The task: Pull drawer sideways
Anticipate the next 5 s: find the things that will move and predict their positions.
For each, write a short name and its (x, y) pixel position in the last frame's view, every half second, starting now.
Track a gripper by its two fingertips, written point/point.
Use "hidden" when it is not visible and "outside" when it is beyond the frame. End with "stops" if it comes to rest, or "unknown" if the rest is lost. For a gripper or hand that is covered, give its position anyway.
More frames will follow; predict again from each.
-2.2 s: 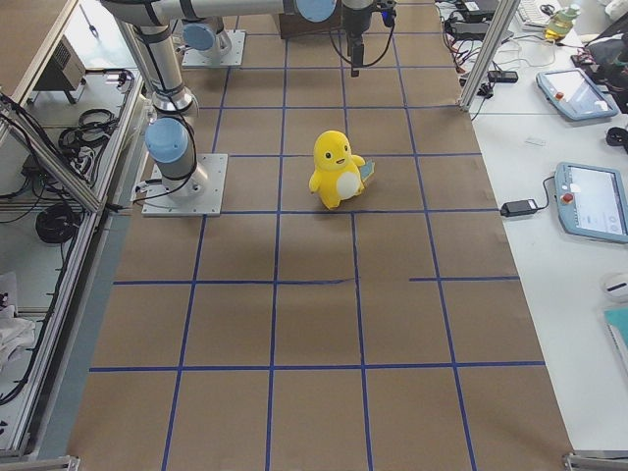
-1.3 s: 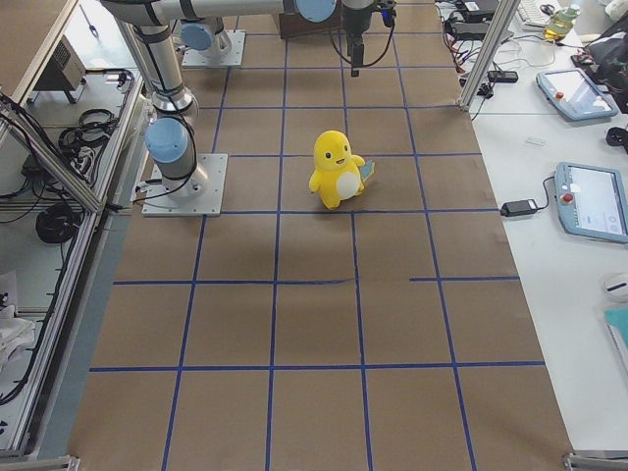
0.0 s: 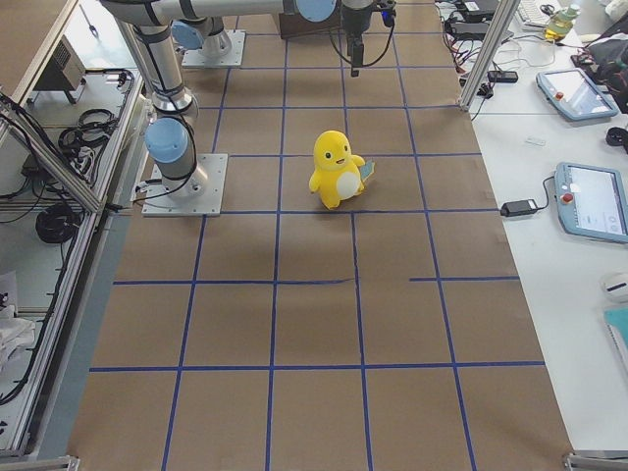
robot's left gripper: outside/(341, 17) outside/(330, 18) outside/(324, 12) outside/(320, 11) stops

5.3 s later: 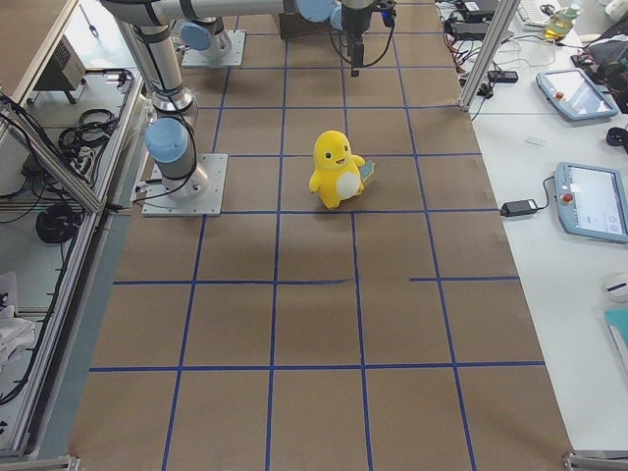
robot's left gripper: outside/(321, 8) outside/(319, 7) outside/(320, 6) outside/(320, 6) outside/(321, 4) outside/(322, 2) outside/(323, 1) outside/(324, 4) (327, 2)/(325, 8) (328, 8)/(325, 14) (327, 9)/(325, 15)

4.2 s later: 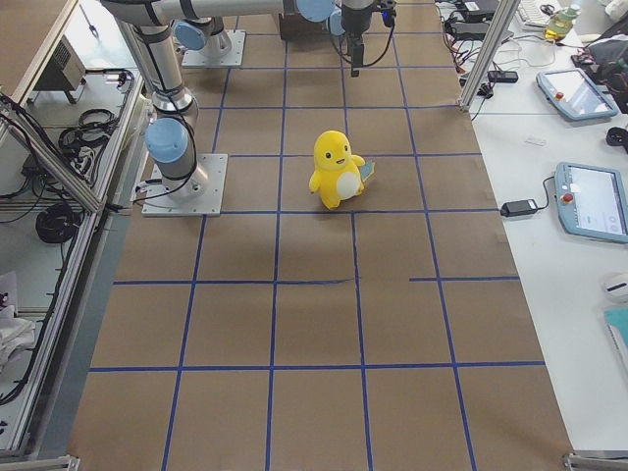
robot's left gripper: (328, 4)/(325, 11) (327, 9)/(325, 15) (327, 9)/(325, 15) (328, 10)/(325, 16) (329, 10)/(326, 16) (330, 6)/(325, 20) (332, 4)/(325, 26) (333, 15)/(329, 36) outside/(330, 13) outside outside

